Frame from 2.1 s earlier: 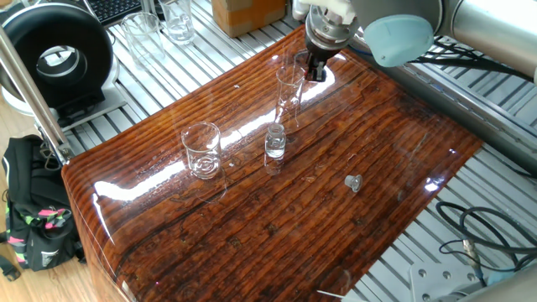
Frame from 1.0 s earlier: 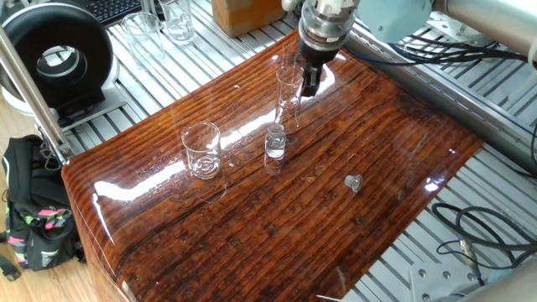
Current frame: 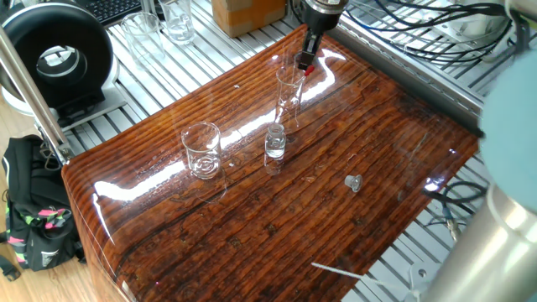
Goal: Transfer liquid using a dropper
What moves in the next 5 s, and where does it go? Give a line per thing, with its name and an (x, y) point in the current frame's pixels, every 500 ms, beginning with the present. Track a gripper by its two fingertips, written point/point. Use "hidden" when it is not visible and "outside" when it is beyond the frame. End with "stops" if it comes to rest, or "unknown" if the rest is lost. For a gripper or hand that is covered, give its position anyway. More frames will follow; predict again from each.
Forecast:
gripper: (299, 69)/(303, 57) (306, 68)/(310, 57) (311, 73)/(315, 62) (309, 76)/(313, 65) (307, 76)/(311, 66) stops

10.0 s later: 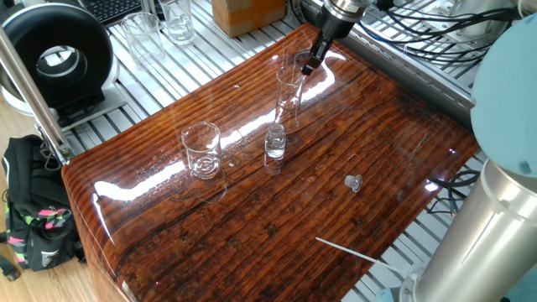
glass dropper with red bulb: (296, 86) (296, 86) (295, 84) (291, 80) (291, 79) (292, 78) stops
gripper: (304, 74)/(306, 69) (302, 73)/(304, 68) (300, 72)/(303, 67) (299, 70)/(302, 65) (298, 68)/(301, 63) (299, 66)/(301, 61) (300, 65)/(302, 59) (301, 64)/(303, 59) (300, 62)/(302, 57) (299, 61)/(301, 56) (296, 60)/(297, 57)

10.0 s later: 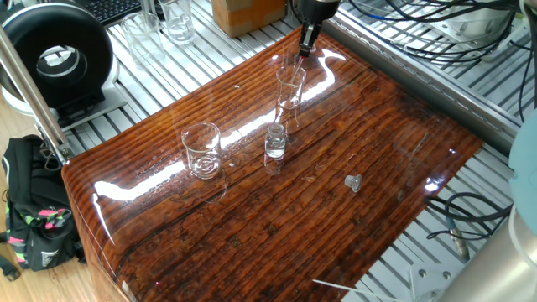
glass dropper with red bulb: (296, 70) (299, 65) (299, 65) (284, 71) (249, 85) (220, 88) (220, 88) (220, 88) (201, 99) (209, 123) (206, 128)
gripper: (303, 55)/(303, 55) (305, 50)/(306, 49) (302, 46)/(302, 46) (284, 61)/(284, 60) (251, 74)/(252, 73) (219, 73)/(220, 73) (208, 82)/(209, 82) (213, 100)/(214, 100) (213, 107)/(214, 107) (212, 109)/(213, 109) (209, 112)/(210, 112)

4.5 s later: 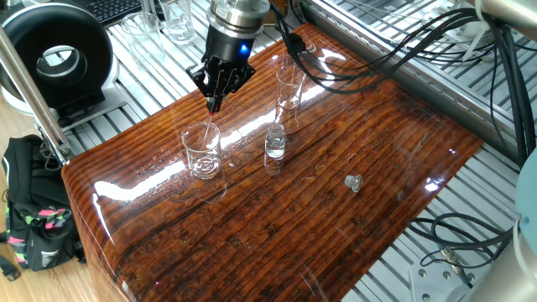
glass dropper with red bulb: (209, 123) (206, 128) (203, 132) (204, 135) (205, 139) (203, 141) (201, 143) (202, 143) (203, 142) (208, 137) (208, 137)
gripper: (212, 109)/(212, 109) (208, 113)/(209, 113) (205, 117)/(206, 117) (206, 123)/(207, 123) (206, 129)/(207, 129) (205, 130)/(205, 130) (203, 130)/(204, 130) (203, 131)/(205, 131) (211, 125)/(212, 124) (212, 122)/(215, 121) (206, 126)/(218, 121)

